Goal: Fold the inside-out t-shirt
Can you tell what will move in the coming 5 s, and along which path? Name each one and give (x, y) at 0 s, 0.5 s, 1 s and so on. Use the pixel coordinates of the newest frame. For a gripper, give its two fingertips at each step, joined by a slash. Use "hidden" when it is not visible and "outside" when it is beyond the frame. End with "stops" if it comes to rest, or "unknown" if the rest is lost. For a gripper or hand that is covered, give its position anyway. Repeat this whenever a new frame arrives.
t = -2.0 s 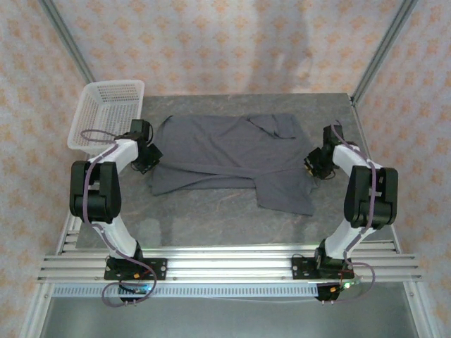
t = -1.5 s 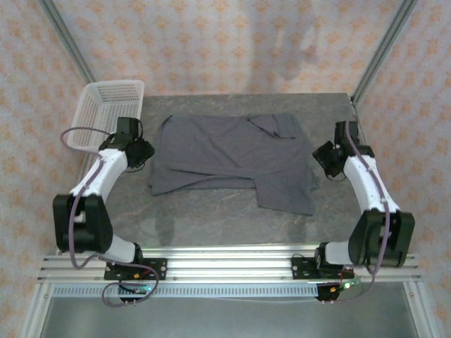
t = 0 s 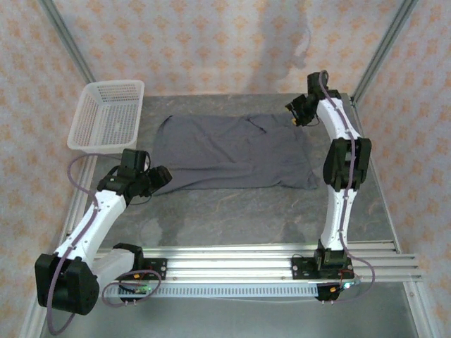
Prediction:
dark grey t-shirt: (233, 152) (233, 152) (234, 164) (232, 181) (232, 181) (232, 181) (232, 181) (232, 181) (232, 181) (233, 178) (233, 176)
robot's left gripper: (157, 184)/(168, 177) (169, 175)/(169, 175) (169, 176)/(169, 176) (159, 205)/(162, 203) (156, 176)/(167, 169) (155, 184)/(167, 176) (155, 186)/(167, 179) (155, 189)/(166, 182) (155, 189)/(166, 182) (155, 191)/(166, 184) (154, 194)/(166, 187)
robot's right gripper: (288, 111)/(293, 119) (299, 159)/(299, 159) (299, 177)/(299, 177) (308, 196)/(310, 198) (293, 136)/(303, 143) (283, 141)/(292, 147) (285, 129)/(286, 129) (289, 143)/(297, 148) (283, 142)/(291, 147) (284, 131)/(284, 131) (281, 106)/(283, 113)

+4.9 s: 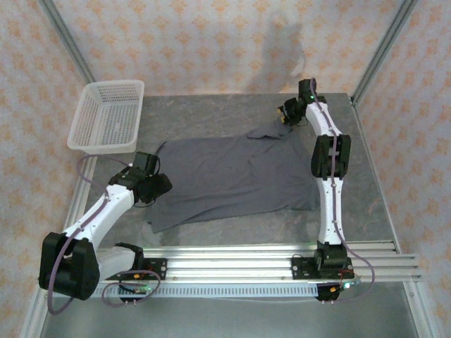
robot's left gripper: (155, 193)/(166, 186) (154, 194)/(165, 187) (152, 192)/(163, 185) (152, 193)/(163, 186) (152, 194)/(163, 187) (152, 194)/(163, 187) (152, 194)/(163, 188) (152, 194)/(163, 187) (152, 195)/(163, 188) (148, 190)/(160, 183) (143, 144)/(163, 137)
robot's right gripper: (279, 112)/(281, 117) (301, 111)/(304, 114) (275, 133)/(280, 138) (273, 131)/(281, 139) (275, 127)/(275, 127) (267, 98)/(271, 107) (299, 109)/(308, 115) (284, 127)/(294, 129) (283, 124)/(295, 126) (288, 128)/(289, 128) (299, 134)/(299, 134)

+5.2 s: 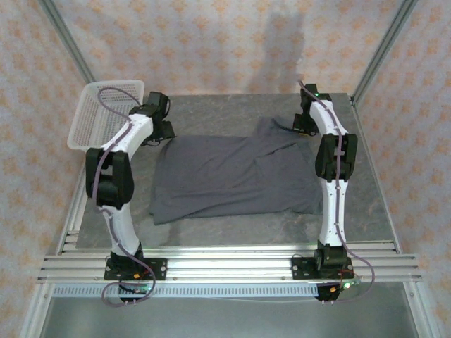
robot's left gripper: (147, 140)/(165, 135) (164, 140)/(176, 137) (158, 139)/(165, 137) (158, 139)/(162, 137) (163, 130)/(172, 126) (169, 130)/(169, 130) (170, 132)/(177, 127) (170, 130)/(179, 125) (176, 132)/(177, 132) (170, 134)/(170, 134) (163, 130)/(163, 130)
robot's right gripper: (303, 133)/(303, 133) (301, 133)/(301, 133) (302, 132)/(302, 132) (309, 133)/(309, 133) (305, 133)/(305, 133) (305, 133)/(305, 133) (305, 131)/(305, 131) (305, 131)/(305, 131) (305, 130)/(305, 130) (312, 131)/(312, 131) (310, 126)/(310, 126)

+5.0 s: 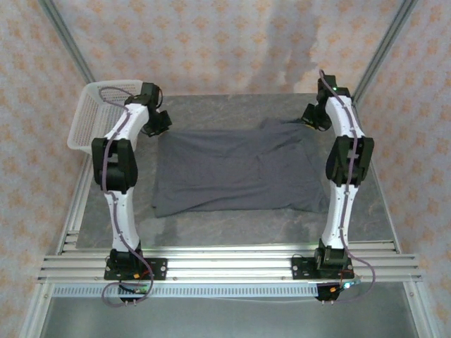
dark grey t-shirt: (241, 169) (245, 179) (245, 184) (245, 184) (245, 184) (245, 183) (243, 183) stops
robot's left gripper: (164, 130)/(164, 130) (158, 158)/(158, 158) (156, 172)/(157, 172) (144, 166)/(157, 159) (152, 170)/(171, 162) (153, 171)/(172, 163) (153, 172)/(172, 163) (154, 173)/(174, 164) (155, 174)/(174, 166) stops
robot's right gripper: (310, 125)/(310, 125) (312, 143)/(312, 143) (311, 170)/(312, 170) (313, 141)/(324, 148) (300, 144)/(310, 148) (299, 145)/(299, 145) (304, 199)/(309, 204) (288, 151)/(297, 157) (275, 150)/(282, 152) (277, 156)/(277, 156) (266, 188)/(274, 192)

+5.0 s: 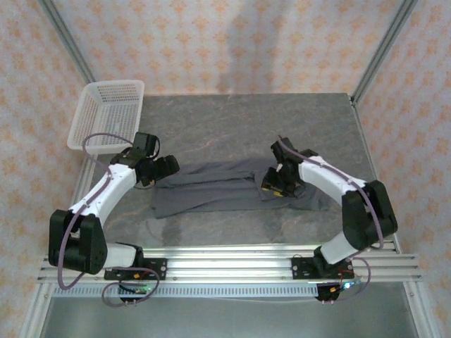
dark grey t-shirt: (241, 186) (241, 186) (236, 194) (240, 190) (242, 178) (240, 172) (238, 172) stops
robot's left gripper: (155, 176)/(174, 168) (173, 175)/(177, 173) (181, 179)/(181, 179) (190, 178)/(190, 178) (226, 129)/(226, 129) (224, 117)/(224, 117) (219, 131)/(219, 131) (219, 132)/(222, 130) (188, 157)/(200, 149) (189, 222)/(205, 212) (191, 230)/(209, 221)
robot's right gripper: (266, 188)/(275, 192) (287, 174)/(287, 174) (285, 190)/(285, 190) (288, 192)/(288, 192) (276, 187)/(276, 187) (260, 192)/(260, 192) (262, 201)/(262, 201) (257, 200)/(257, 200) (272, 217)/(281, 224) (267, 218)/(273, 223) (259, 210)/(270, 217)

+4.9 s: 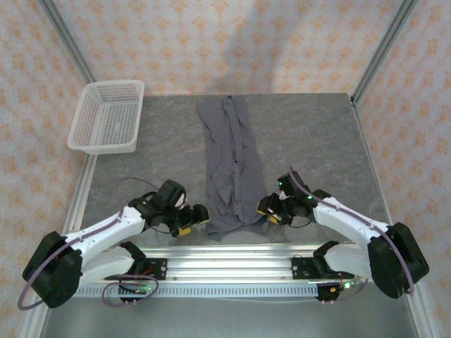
dark grey t-shirt: (235, 171) (235, 171) (235, 171) (235, 171) (235, 170) (234, 176) (230, 174) (228, 158) (226, 146) (229, 134) (230, 130)
robot's left gripper: (191, 229)/(208, 220) (201, 225)/(213, 219) (206, 227)/(219, 221) (206, 228)/(219, 223) (222, 219)/(223, 219) (211, 228)/(211, 228) (199, 226)/(199, 226) (194, 168)/(194, 168) (199, 132)/(199, 132) (205, 114)/(205, 113) (184, 105)/(191, 98)
robot's right gripper: (259, 210)/(268, 216) (265, 216)/(266, 218) (266, 216)/(266, 216) (267, 215)/(267, 215) (268, 216)/(268, 216) (271, 222)/(271, 222) (270, 220)/(270, 220) (258, 161)/(258, 161) (251, 123)/(251, 123) (249, 103)/(250, 103) (263, 96)/(271, 105)

